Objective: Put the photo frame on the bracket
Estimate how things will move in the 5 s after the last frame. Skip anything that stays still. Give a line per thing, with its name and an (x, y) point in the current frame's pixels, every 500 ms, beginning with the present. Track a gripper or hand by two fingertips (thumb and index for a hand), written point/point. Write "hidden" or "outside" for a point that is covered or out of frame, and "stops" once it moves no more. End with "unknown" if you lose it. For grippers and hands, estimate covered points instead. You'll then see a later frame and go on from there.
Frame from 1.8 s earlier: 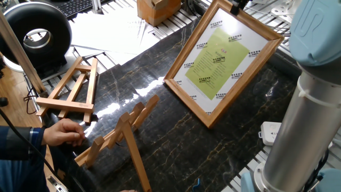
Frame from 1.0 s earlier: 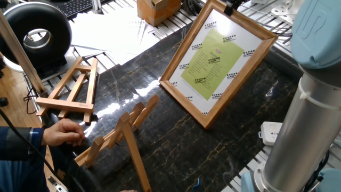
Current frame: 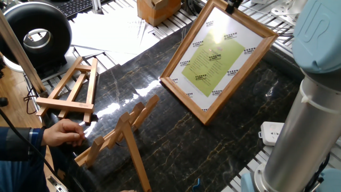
wooden photo frame: (215, 58) (224, 57) (234, 55) (244, 53) (250, 52) (256, 50) (259, 49) (258, 48) (257, 47) (255, 48) (253, 48)
gripper: (229, 11)/(229, 11) (239, 9)/(239, 9) (248, 5)/(248, 5) (253, 3)/(254, 3) (259, 1)/(259, 1) outside outside outside outside outside outside

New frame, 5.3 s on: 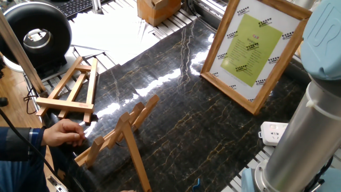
wooden photo frame: (253, 47) (251, 46) (247, 41) (242, 40) (240, 41) (239, 42) (240, 42) (244, 40) (244, 39) (245, 37) (246, 36)

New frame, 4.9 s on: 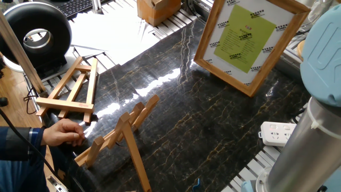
wooden photo frame: (246, 36) (245, 34) (243, 31) (240, 32) (240, 35) (240, 36) (239, 34) (238, 31) (227, 29) (217, 29) (206, 30)
large wooden easel bracket: (120, 140) (120, 140) (120, 140) (120, 140) (120, 140) (120, 140) (120, 140) (120, 140) (120, 140) (120, 140) (145, 132)
hand on the right: outside outside outside outside outside outside outside outside outside (88, 170)/(118, 169) (117, 147)/(132, 144)

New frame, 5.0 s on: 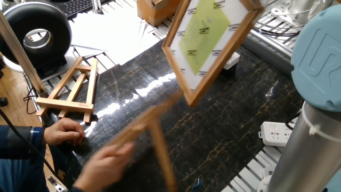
wooden photo frame: (206, 30) (198, 31) (194, 32) (193, 33) stops
large wooden easel bracket: (145, 132) (173, 133) stops
hand on the right: (117, 147)/(132, 144) (138, 147)/(155, 147) (120, 162)/(137, 164) (121, 161)/(136, 163) stops

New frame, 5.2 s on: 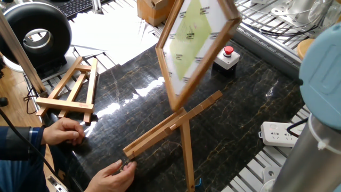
wooden photo frame: (192, 36) (210, 32) (233, 27) (242, 18) (242, 11) (239, 5) (235, 3) (230, 2) (229, 2) (232, 3) (237, 4)
large wooden easel bracket: (173, 133) (173, 133) (173, 133) (173, 133) (157, 128) (138, 122) (129, 114) (125, 109) (124, 106) (126, 102) (134, 113)
hand on the left: (78, 134)/(84, 135) (78, 134)/(84, 135) (78, 134)/(84, 135) (78, 134)/(84, 135) (79, 134)/(84, 134) (80, 133)/(84, 132) (79, 133)/(84, 133) (79, 133)/(84, 134) (80, 133)/(84, 133) (80, 133)/(86, 133) (82, 132)/(94, 132)
hand on the right: (121, 161)/(134, 162) (121, 161)/(134, 162) (121, 161)/(134, 162) (121, 161)/(134, 162) (112, 146)/(129, 144) (102, 127)/(121, 122) (111, 141)/(125, 137) (107, 144)/(118, 142) (108, 141)/(121, 142) (123, 144)/(139, 146) (134, 150)/(143, 147)

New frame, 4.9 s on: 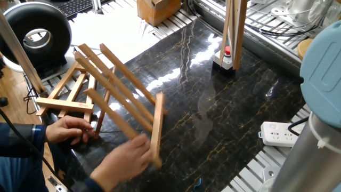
wooden photo frame: (236, 3) (237, 5) (236, 6) (233, 9) (232, 13) (232, 16) (231, 17) (228, 22) (218, 27) (205, 34) (201, 35)
large wooden easel bracket: (124, 104) (139, 94) (143, 83) stops
hand on the left: (82, 132)/(93, 132) (82, 133)/(90, 134) (82, 133)/(88, 134) stops
hand on the right: (137, 140)/(147, 137) (131, 127)/(141, 125) (133, 115)/(144, 113) (126, 128)/(137, 124) (110, 155)/(119, 149) (111, 164)/(116, 161) stops

